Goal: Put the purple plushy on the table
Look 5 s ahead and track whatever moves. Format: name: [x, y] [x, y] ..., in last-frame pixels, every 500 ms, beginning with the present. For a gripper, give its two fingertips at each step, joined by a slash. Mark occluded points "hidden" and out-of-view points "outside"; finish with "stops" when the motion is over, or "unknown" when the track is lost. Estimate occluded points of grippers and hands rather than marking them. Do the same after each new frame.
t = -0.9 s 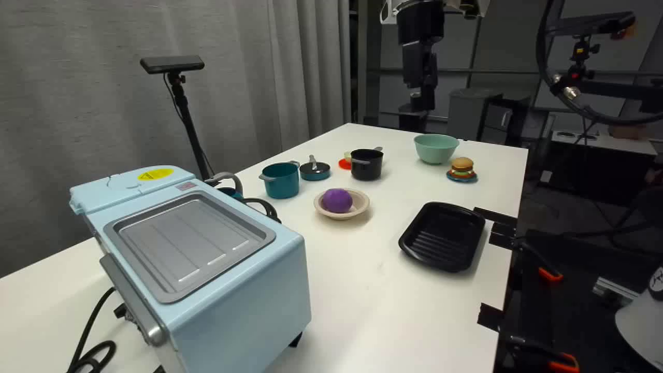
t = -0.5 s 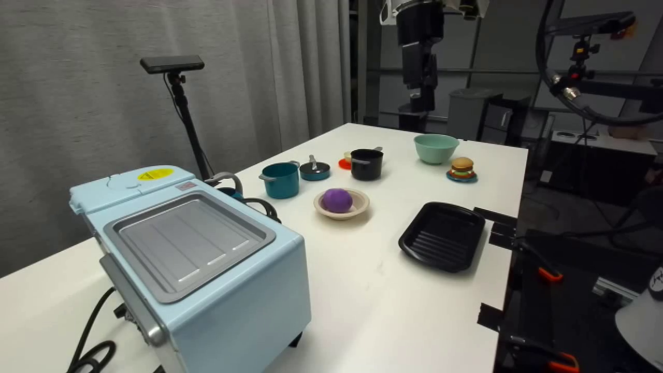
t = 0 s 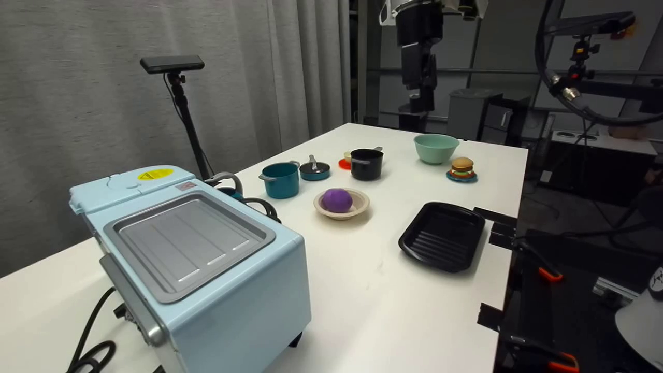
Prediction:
purple plushy: [337, 201] [337, 201] [337, 201] [337, 201] [337, 201] [334, 184] [346, 160] [379, 155] [393, 169] [390, 183] [389, 184]
robot gripper: [415, 113]/[428, 111] [379, 120]/[394, 115] [356, 153]/[370, 143] [335, 187]/[348, 172] [334, 203]/[341, 194] [331, 187]/[337, 180] [343, 163]/[349, 155] [376, 157]/[382, 151] [390, 172]/[396, 165] [387, 187]/[393, 178] [385, 174]/[393, 165]

